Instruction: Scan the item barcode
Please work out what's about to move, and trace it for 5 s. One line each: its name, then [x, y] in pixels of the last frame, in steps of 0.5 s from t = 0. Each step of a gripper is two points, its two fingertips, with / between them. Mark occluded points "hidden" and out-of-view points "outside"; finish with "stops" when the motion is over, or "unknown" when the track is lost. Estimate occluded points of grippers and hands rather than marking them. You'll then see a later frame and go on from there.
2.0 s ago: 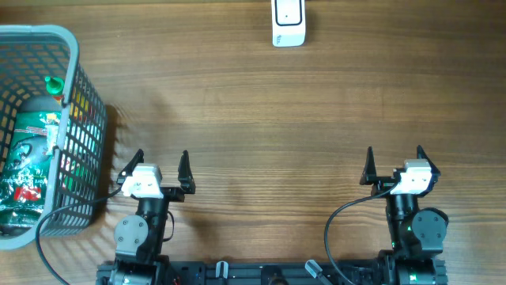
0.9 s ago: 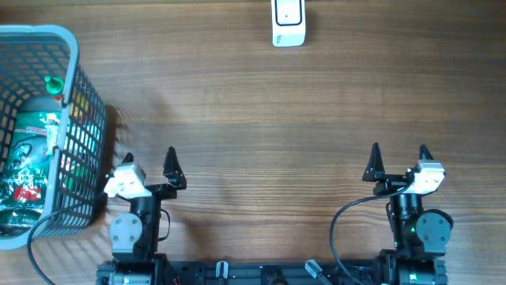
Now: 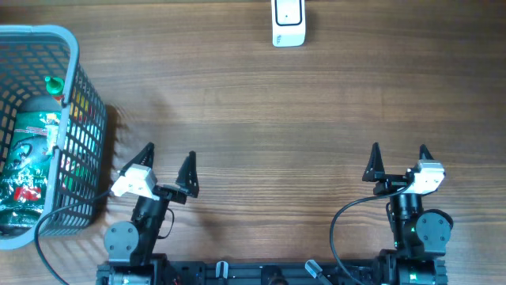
small jar with green lid: [73, 169] [73, 169] hidden hidden [73, 169] [73, 169] [33, 144] [79, 84] [253, 119] [280, 145] [282, 142]
robot's left gripper: [153, 144]/[192, 152] [115, 98]/[165, 106] [71, 84]/[124, 65] outside/[20, 129] [55, 193]/[73, 156] [68, 186]/[82, 159] [26, 158]/[40, 132] [63, 76]/[79, 50] [244, 114]/[269, 110] [271, 142]/[295, 144] [268, 140]/[304, 142]

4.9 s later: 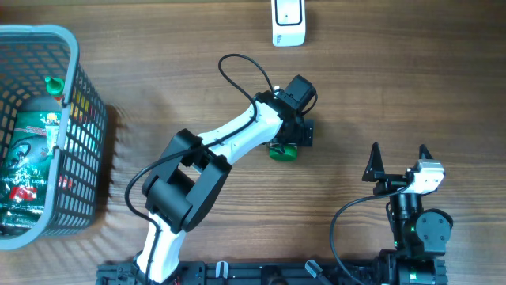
teal wipes packet: [54, 135] [54, 135] [54, 135] [54, 135] hidden hidden hidden [151, 107] [238, 136] [253, 144] [253, 144]
robot's left gripper: [271, 137]/[306, 139] [172, 52]/[224, 37] outside [24, 166]/[22, 123] [63, 158]/[71, 128] [71, 144]/[71, 143] outside [144, 103]/[144, 102] [235, 136]/[236, 135] [239, 144]/[265, 139] [174, 67]/[217, 53]

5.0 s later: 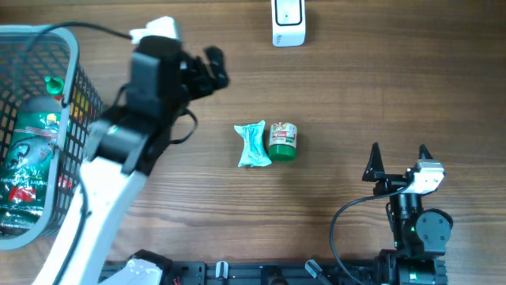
red sauce bottle with green cap: [69, 100] [69, 100] [69, 100] [69, 100] [69, 99] [60, 85] [6, 38] [89, 70] [172, 103] [232, 120] [232, 116]
robot's left gripper: [174, 67]/[217, 53] outside outside [32, 109]/[53, 72] [56, 108]/[78, 75] [58, 101]/[67, 88] outside [163, 75]/[178, 66] [212, 116]/[227, 111] [222, 107]/[237, 107] [224, 101]/[242, 108]

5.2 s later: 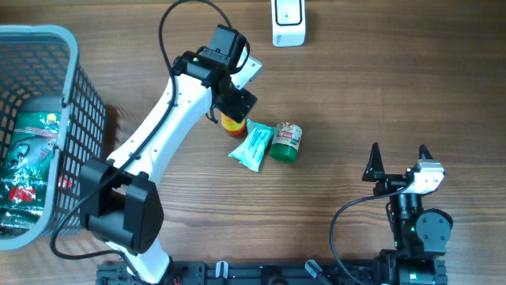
green 3M gloves pack: [28, 169] [28, 169] [28, 169] [28, 169] [28, 168] [25, 152] [14, 57] [91, 9] [178, 60] [265, 118] [323, 157]
robot's left gripper: [222, 94]/[246, 111] outside/[229, 25] outside [39, 173]/[3, 147] [60, 173]/[29, 154] [48, 160]/[47, 159] outside outside [264, 48]/[264, 48] [308, 135]/[308, 135] [305, 125]/[334, 135]

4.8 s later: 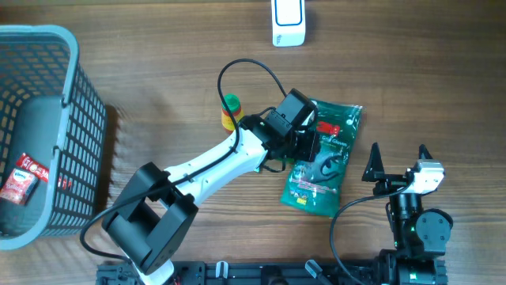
small red tissue pack: [18, 186] [18, 186] hidden hidden [29, 181] [30, 181] [31, 178] [32, 175] [32, 172] [33, 162] hidden
thin red sachet: [44, 172] [44, 172] [44, 172] [49, 170] [53, 169] [53, 169] [53, 169] [53, 168] [52, 167] [57, 162] [57, 162]
robot's left gripper: [302, 145]/[320, 149] [230, 53]/[282, 63] [4, 91]/[46, 51] [47, 153]/[62, 113] [18, 187]/[24, 144] [32, 193]/[31, 153] [28, 200]/[19, 164] [32, 200]/[22, 165] [25, 184]/[23, 175] [16, 157]/[16, 157] [22, 65]/[22, 65]

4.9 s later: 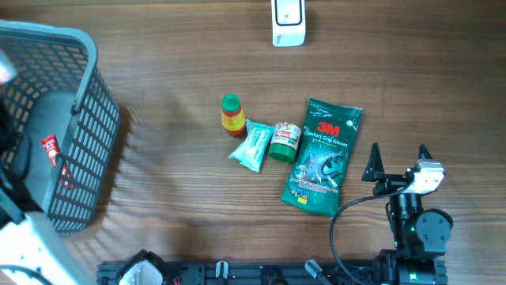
small red tissue pack: hidden [209, 130] [255, 159] [274, 170] stops
thin red sachet: [57, 162] [57, 162] [57, 162] [57, 162] [57, 162] [57, 162] [57, 162] [34, 128] [11, 94] [78, 116] [145, 137]
robot's left gripper: outside [197, 136]/[197, 135] [265, 170]/[268, 168] [262, 134]/[303, 129] outside/[35, 37] [17, 143]/[31, 99] [47, 182]/[64, 147] [62, 172]/[62, 172] outside [164, 119]/[164, 119] [205, 161]/[205, 161]

